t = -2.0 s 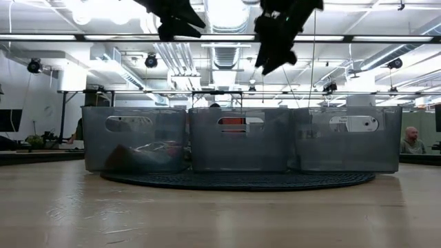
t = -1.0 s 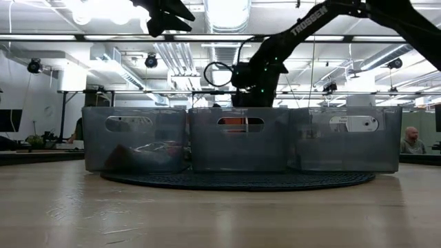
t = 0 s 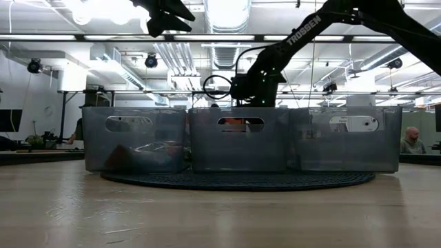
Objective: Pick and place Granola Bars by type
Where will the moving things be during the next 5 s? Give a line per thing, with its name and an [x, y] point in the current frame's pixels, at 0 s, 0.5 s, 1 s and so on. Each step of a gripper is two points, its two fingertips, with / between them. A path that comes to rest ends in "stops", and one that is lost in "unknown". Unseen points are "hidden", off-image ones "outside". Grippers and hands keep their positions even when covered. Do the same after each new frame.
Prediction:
green granola bar: hidden hidden hidden hidden [236, 123] [219, 74] [218, 21] [215, 11] [212, 5] [211, 4] [210, 10]
robot's left gripper: [190, 29]/[193, 20] [190, 30]/[193, 21] [190, 30]/[193, 20] [190, 29]/[193, 20] [190, 28]/[193, 19] [186, 19]/[188, 11] [187, 7]/outside [192, 4]/outside [199, 10]/outside [203, 5]/outside [202, 0]/outside
robot's right gripper: [254, 153]/[256, 154] [258, 157]/[259, 158] [256, 158]/[256, 159] [256, 153]/[257, 153] [246, 118]/[247, 119] [232, 72]/[232, 74] [234, 21]/[233, 24] [228, 8]/[228, 10] [223, 4]/[223, 7] stops

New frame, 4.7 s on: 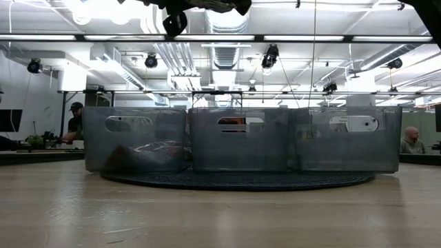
green granola bar: [210, 4] [210, 14] [210, 24] [174, 56] [143, 94] [138, 134] [138, 143] stops
robot's left gripper: [202, 1]/outside outside [207, 22]/[206, 20] [163, 48]/[162, 45] [139, 81]/[139, 78] [142, 96]/[141, 85] [172, 55]/[171, 41] outside outside [184, 13]/[184, 5] [160, 31]/[160, 30]
robot's right gripper: [223, 4]/[222, 7] outside/[223, 0] outside outside outside outside [245, 12]/[248, 21] [256, 84]/[260, 86] [260, 134]/[263, 136] [257, 142]/[260, 143] [257, 143]/[260, 144]

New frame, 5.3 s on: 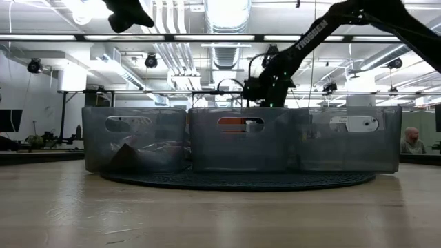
blue and red granola bar: hidden hidden hidden [211, 89] [176, 63] [162, 78] [157, 87] [155, 101] [142, 128] [140, 134] [140, 134]
robot's left gripper: [152, 26]/[152, 26] [150, 24]/[150, 24] [145, 18]/[145, 18] [141, 15]/[141, 15] [138, 13]/[138, 13] [126, 5]/[126, 5] [94, 9]/[94, 9] [91, 8]/[91, 8] [96, 6]/[96, 6] outside outside
robot's right gripper: [258, 153]/[261, 154] [260, 161]/[263, 161] [252, 142]/[252, 143] [215, 83]/[215, 84] [181, 68]/[182, 70] [167, 86]/[168, 88] [161, 91]/[161, 93] [162, 99]/[165, 105] [161, 80]/[165, 91] [183, 53]/[186, 60] [195, 26]/[195, 26]

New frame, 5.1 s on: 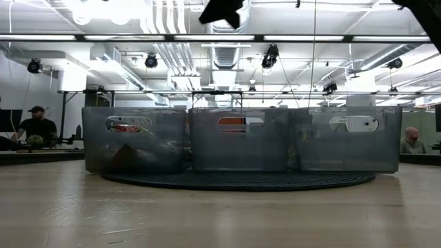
robot's left gripper: outside [173, 7]/[173, 2] [186, 40]/[192, 33] [197, 86]/[203, 83] [187, 118]/[195, 117] [175, 142]/[184, 142] [176, 149]/[184, 149] [176, 157]/[185, 157] [178, 158]/[182, 158] [177, 157]/[179, 156] [196, 112]/[198, 110]
robot's right gripper: [201, 21]/[201, 21] [246, 7]/[246, 7] [256, 6]/[256, 6] [259, 22]/[259, 22] [261, 19]/[261, 19] [262, 17]/[262, 17] stops

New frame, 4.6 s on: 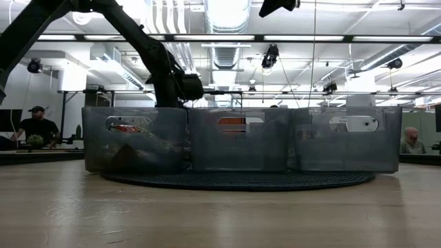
black and yellow granola bar: hidden hidden [219, 61] [231, 93] [231, 127] [233, 150] stops
robot's left gripper: [176, 153]/[178, 153] [201, 98]/[203, 95] [224, 64]/[224, 59] [233, 96]/[234, 91] [231, 112]/[234, 105] [234, 82]/[236, 73] [220, 13]/[220, 13] outside outside outside outside
robot's right gripper: [260, 16]/[261, 16] [260, 16]/[260, 16] [259, 15]/[259, 15] [259, 15]/[259, 15] [259, 15]/[259, 15] [259, 16]/[259, 16] [262, 23]/[262, 23] [266, 46]/[266, 46] [269, 83]/[270, 84] [272, 100]/[276, 103] [262, 119]/[263, 120]

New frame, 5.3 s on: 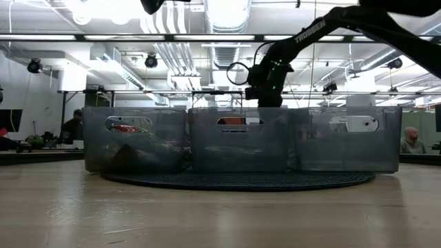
dark granola bar: hidden hidden hidden hidden hidden hidden hidden [234, 89] [230, 70] [227, 63] [229, 81]
robot's left gripper: outside [186, 6]/[186, 6] [185, 7]/[185, 7] [185, 7]/[185, 7] [185, 7]/[185, 7] [185, 7]/[185, 7] [185, 7]/[185, 7] [177, 2]/[177, 2] outside stops
robot's right gripper: [261, 129]/[260, 130] [261, 138]/[257, 139] [266, 153]/[262, 152] [266, 160]/[263, 159] [266, 160]/[265, 160] [266, 158]/[265, 158] [255, 131]/[255, 131] [233, 97]/[233, 98] [227, 70]/[227, 73] [224, 55]/[223, 58] [224, 85]/[223, 88]

